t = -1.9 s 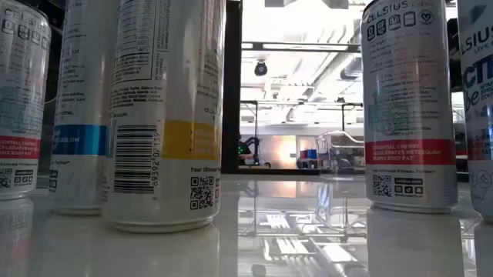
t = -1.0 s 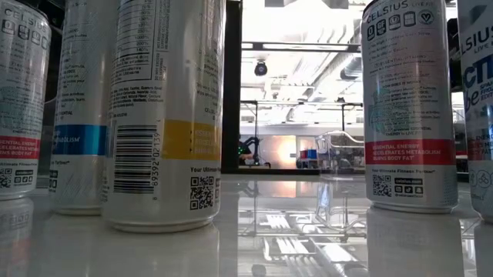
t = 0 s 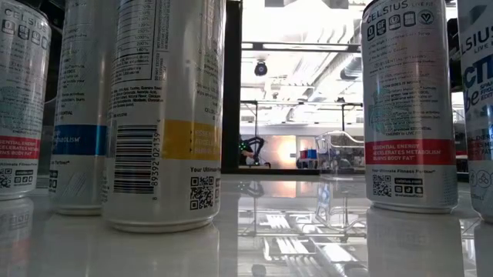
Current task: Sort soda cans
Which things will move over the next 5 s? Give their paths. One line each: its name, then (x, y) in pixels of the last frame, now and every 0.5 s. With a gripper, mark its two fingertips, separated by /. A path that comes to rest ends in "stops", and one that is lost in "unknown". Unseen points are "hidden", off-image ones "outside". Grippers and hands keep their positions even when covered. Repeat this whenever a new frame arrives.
white can with red band: (12, 99) (12, 99) (12, 99) (12, 99) (12, 99) (12, 99) (12, 99) (18, 99) (21, 99) stops

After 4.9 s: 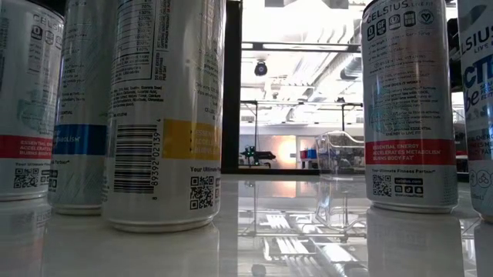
white can with red band: (24, 99) (25, 99) (25, 99) (25, 99) (58, 55) hidden hidden hidden hidden hidden hidden
white can with blue band: (96, 103) (96, 103) (96, 103) (96, 103) (105, 103) (110, 103) stops

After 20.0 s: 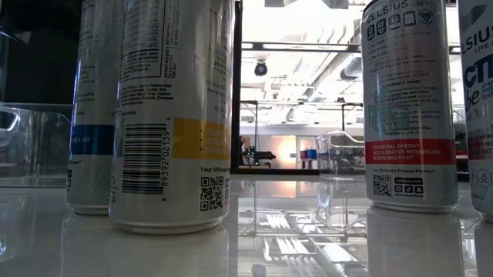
white can with blue lettering: (485, 106) (486, 106) (486, 106) (491, 102) (432, 73) (359, 37) (285, 2) (307, 52) (345, 91) (348, 114) (343, 133)
right gripper: outside outside outside outside outside outside outside (310, 44)/(330, 42) (337, 76)/(357, 74) (340, 99)/(359, 97) (335, 118)/(353, 116)

